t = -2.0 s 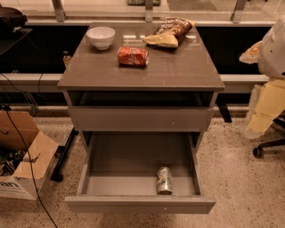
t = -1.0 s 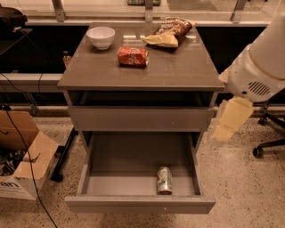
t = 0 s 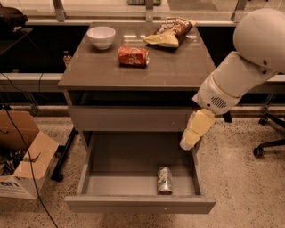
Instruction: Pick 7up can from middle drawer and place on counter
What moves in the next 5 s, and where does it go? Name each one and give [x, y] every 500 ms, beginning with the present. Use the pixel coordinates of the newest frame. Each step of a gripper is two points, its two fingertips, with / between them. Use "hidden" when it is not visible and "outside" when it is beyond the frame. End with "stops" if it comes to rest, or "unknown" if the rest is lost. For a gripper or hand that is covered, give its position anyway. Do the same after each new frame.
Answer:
robot gripper with yellow fingers: [184, 147]/[193, 99] [174, 150]/[189, 107] [163, 153]/[185, 115] [154, 158]/[183, 128] [150, 164]/[183, 144] [149, 166]/[183, 150] [147, 167]/[182, 155] [145, 167]/[179, 163] [145, 170]/[179, 170] [147, 173]/[180, 176] [152, 176]/[177, 178]

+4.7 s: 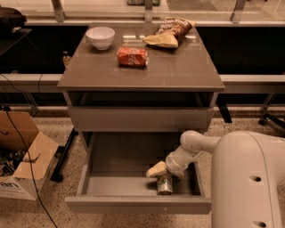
green and silver 7up can: [164, 181] [163, 181] [167, 174] [172, 164] [178, 153] [191, 116] [204, 80] [211, 59] [202, 57] [188, 53] [175, 54]
robot gripper with yellow fingers: [148, 175]/[182, 177] [154, 177]/[175, 179] [159, 170]/[173, 170] [164, 160]/[174, 157] [170, 149]/[175, 143] [182, 115]/[187, 105] [193, 80]/[200, 66] [200, 60]/[207, 44] [191, 58]/[198, 44] [177, 53]/[185, 41] [165, 53]/[173, 42]

